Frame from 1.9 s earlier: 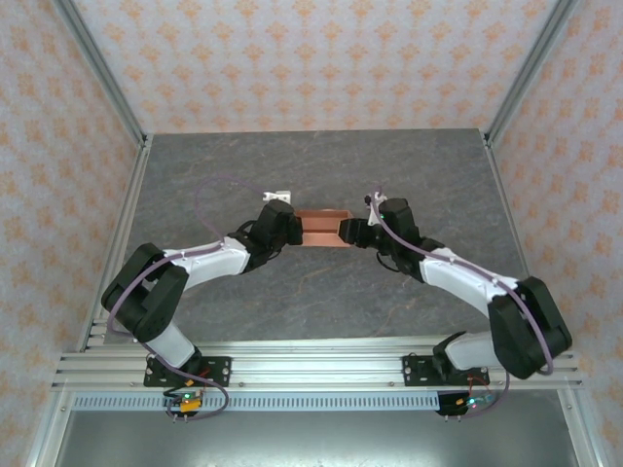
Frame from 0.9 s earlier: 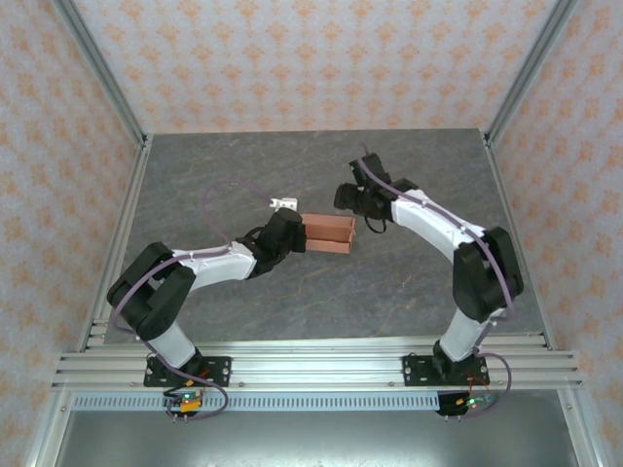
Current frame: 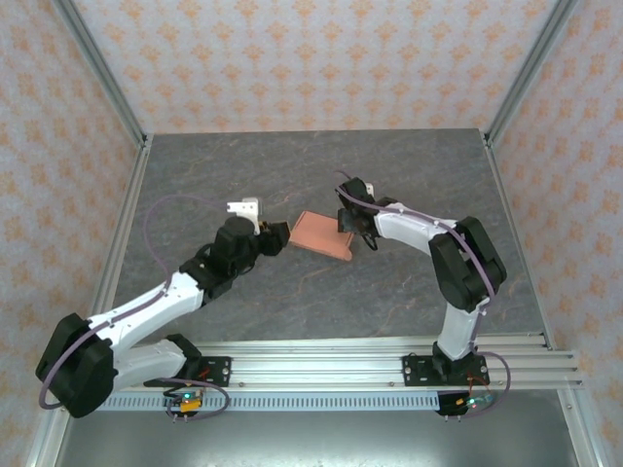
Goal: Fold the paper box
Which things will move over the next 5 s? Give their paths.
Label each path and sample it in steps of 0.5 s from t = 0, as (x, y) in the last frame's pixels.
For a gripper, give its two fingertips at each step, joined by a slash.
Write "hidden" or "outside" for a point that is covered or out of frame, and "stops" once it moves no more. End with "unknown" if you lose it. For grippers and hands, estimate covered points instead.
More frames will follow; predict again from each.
robot's left gripper: (266, 224)/(285, 224) (282, 235)/(295, 234) (290, 233)/(300, 232) (295, 233)/(299, 232) (297, 230)/(300, 229) (272, 227)/(301, 226) (299, 229)/(320, 255) (306, 234)/(320, 261) (313, 240)/(321, 255) (307, 236)/(313, 250) (304, 241)/(308, 256)
robot's right gripper: (347, 222)/(369, 222) (346, 226)/(369, 223) (344, 240)/(365, 247) (338, 241)/(355, 254) (334, 229)/(346, 243) (335, 228)/(344, 240) (336, 236)/(344, 248) (337, 240)/(344, 254) (337, 238)/(344, 254) (344, 226)/(356, 246) (379, 220)/(396, 223)

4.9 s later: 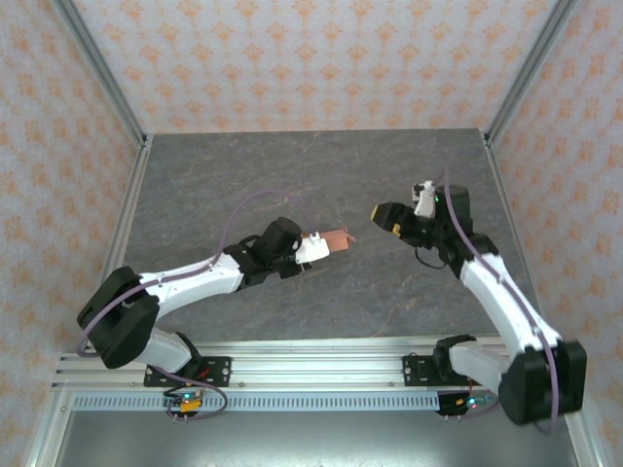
robot's left gripper: (303, 241)/(308, 256) (306, 238)/(310, 254) (311, 235)/(315, 250) (312, 237)/(316, 252) (312, 236)/(316, 252) (314, 232)/(320, 248) (313, 229)/(320, 246) (298, 216)/(314, 238) (271, 223)/(293, 233) (275, 218)/(291, 222) (277, 212)/(298, 212)
robot's right gripper: (373, 214)/(389, 223) (360, 248)/(371, 237) (355, 224)/(366, 218) (356, 222)/(363, 218) (353, 218)/(355, 217) (352, 216)/(353, 216) (353, 217)/(353, 217) (349, 219)/(350, 219) stops

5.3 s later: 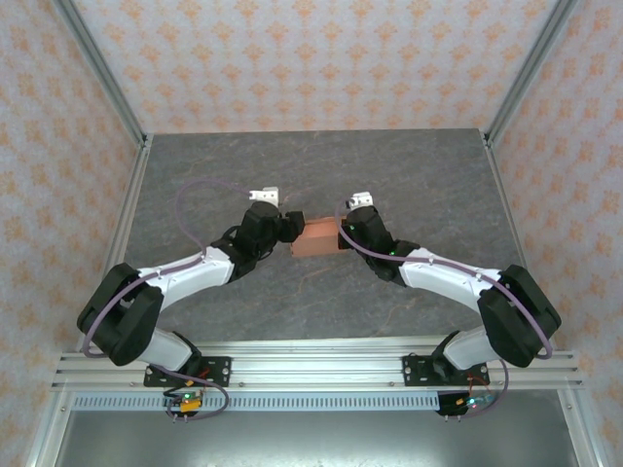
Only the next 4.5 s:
salmon-pink paper box: (318, 236) (317, 234) (318, 236) (318, 236) (320, 236) (351, 250) stops
robot's left gripper: (281, 215)/(298, 215) (280, 228)/(295, 227) (281, 229)/(297, 229) (279, 229)/(297, 229) (283, 226)/(301, 228) (302, 252)/(321, 265) (277, 222)/(309, 239) (180, 221)/(219, 219) (188, 227)/(222, 225) (190, 221)/(223, 219)
robot's right gripper: (348, 220)/(348, 220) (344, 222)/(352, 221) (341, 203)/(356, 199) (338, 220)/(353, 216) (340, 223)/(354, 218) (365, 197)/(389, 199) (376, 201)/(411, 205) (414, 218)/(451, 223) (430, 219)/(463, 229) (428, 213)/(460, 223)

